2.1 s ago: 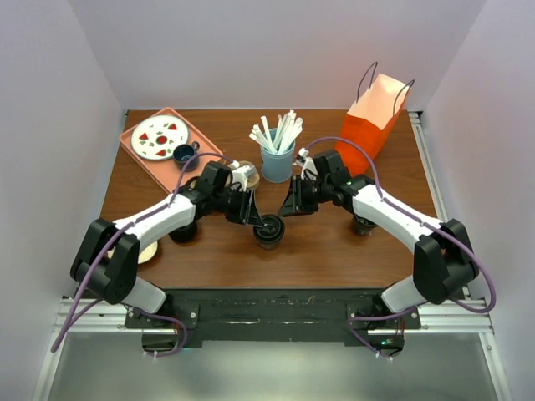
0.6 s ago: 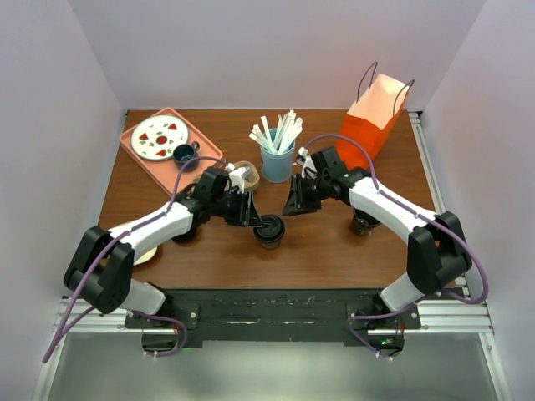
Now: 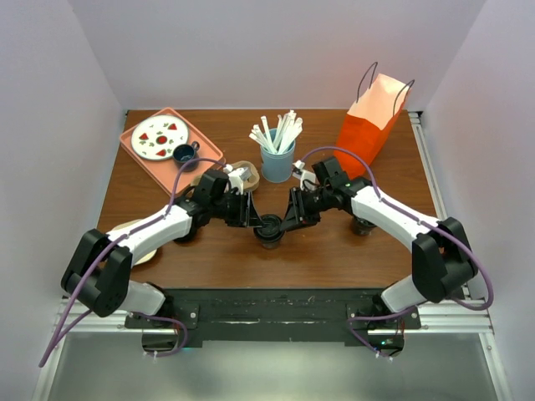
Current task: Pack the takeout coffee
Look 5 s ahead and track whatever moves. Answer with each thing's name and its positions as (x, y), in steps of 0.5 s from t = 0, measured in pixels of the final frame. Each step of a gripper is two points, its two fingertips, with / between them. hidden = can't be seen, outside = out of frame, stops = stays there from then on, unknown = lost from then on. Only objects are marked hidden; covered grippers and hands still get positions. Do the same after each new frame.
robot's right gripper: (281, 229)/(286, 230) (281, 232)/(286, 233) (283, 234)/(286, 235) (282, 238)/(284, 239) (283, 232)/(288, 233) (284, 221)/(290, 222) (290, 221)/(295, 222) (290, 225)/(295, 226) (291, 228)/(293, 229) (290, 227)/(293, 228) (286, 226)/(291, 227)

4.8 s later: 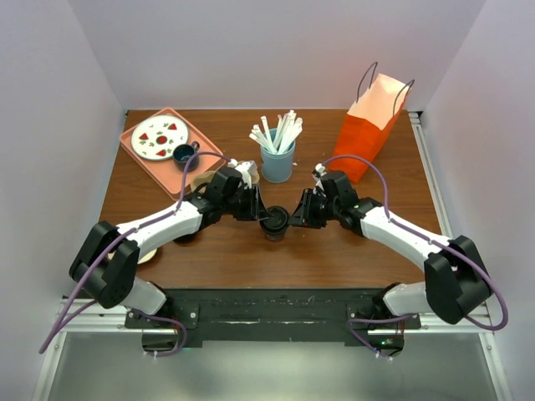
dark coffee cup with black lid: (274, 223) (274, 223) (274, 223) (273, 221) (273, 220) (273, 220) (273, 220) (273, 219) (273, 218) (272, 214) (270, 213)
robot's right gripper: (288, 223)/(293, 224) (283, 230)/(287, 231) (285, 232)/(287, 232) (284, 232)/(287, 233) (285, 223)/(291, 225) (288, 215)/(295, 217) (288, 218)/(294, 220) (286, 218)/(289, 220) (287, 221)/(288, 222) (285, 213)/(287, 214) (283, 210)/(288, 211)

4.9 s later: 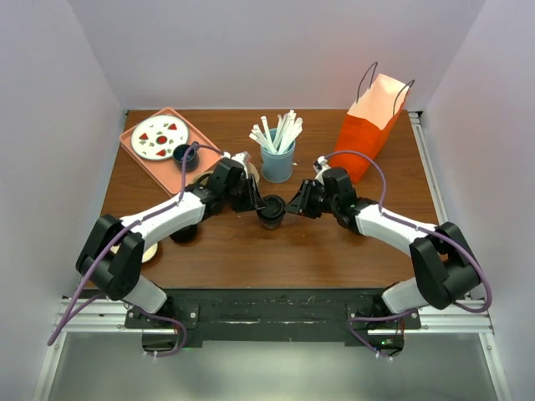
dark coffee cup with black lid: (271, 212) (268, 215) (267, 219) (264, 225) (262, 228) (261, 229) (260, 230) stops
robot's left gripper: (256, 210)/(263, 210) (248, 214)/(259, 213) (244, 218)/(259, 218) (247, 220)/(264, 219) (249, 221)/(265, 221) (244, 224)/(261, 223) (242, 228)/(258, 227) stops
robot's right gripper: (284, 210)/(289, 211) (280, 209)/(285, 210) (279, 212)/(283, 213) (278, 215)/(282, 216) (278, 218)/(282, 219) (277, 214)/(282, 216) (277, 209)/(282, 210) (279, 210)/(284, 211) (280, 213)/(285, 214) (280, 221)/(285, 222) (279, 222)/(284, 223)

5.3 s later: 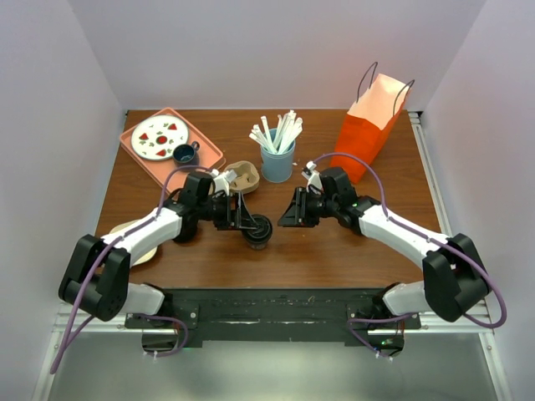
robot's left gripper: (243, 227)/(256, 226) (249, 231)/(255, 230) (250, 231)/(256, 230) (250, 231)/(256, 230) (250, 231)/(256, 231) (251, 231)/(257, 231) (251, 231)/(257, 230) (255, 231)/(261, 230) (256, 229)/(263, 229) (256, 227)/(264, 227) (254, 223)/(266, 223)
robot's right gripper: (278, 224)/(283, 225) (274, 230)/(279, 231) (271, 227)/(276, 228) (272, 222)/(276, 223) (272, 222)/(276, 223) (271, 222)/(273, 223) (272, 223)/(273, 224) (268, 218)/(278, 219) (269, 228)/(278, 229) stops

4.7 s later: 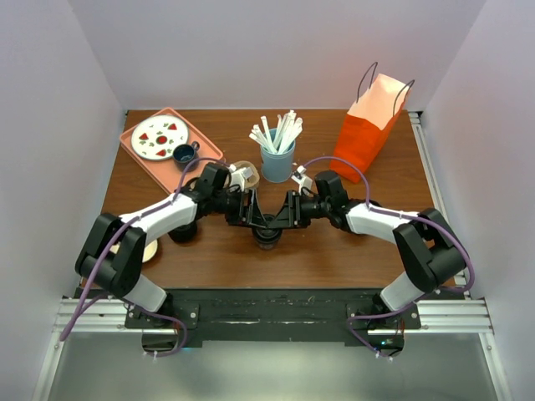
robot's left gripper: (254, 225)/(265, 225) (253, 218)/(265, 217) (247, 213)/(256, 213) (243, 227)/(251, 227) (244, 229)/(250, 229) (244, 230)/(253, 229) (242, 226)/(251, 227) (246, 216)/(254, 217) stops

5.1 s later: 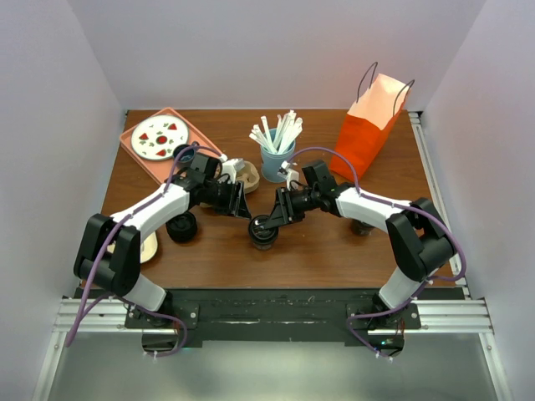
robot's left gripper: (243, 216)/(250, 217) (245, 215)/(251, 215) (246, 219)/(251, 219) (249, 219)/(255, 220) (247, 217)/(255, 218) (234, 215)/(242, 214) (240, 231)/(247, 230) (247, 232)/(249, 231) (248, 233)/(249, 233) (247, 233)/(253, 231) (249, 240)/(257, 238)

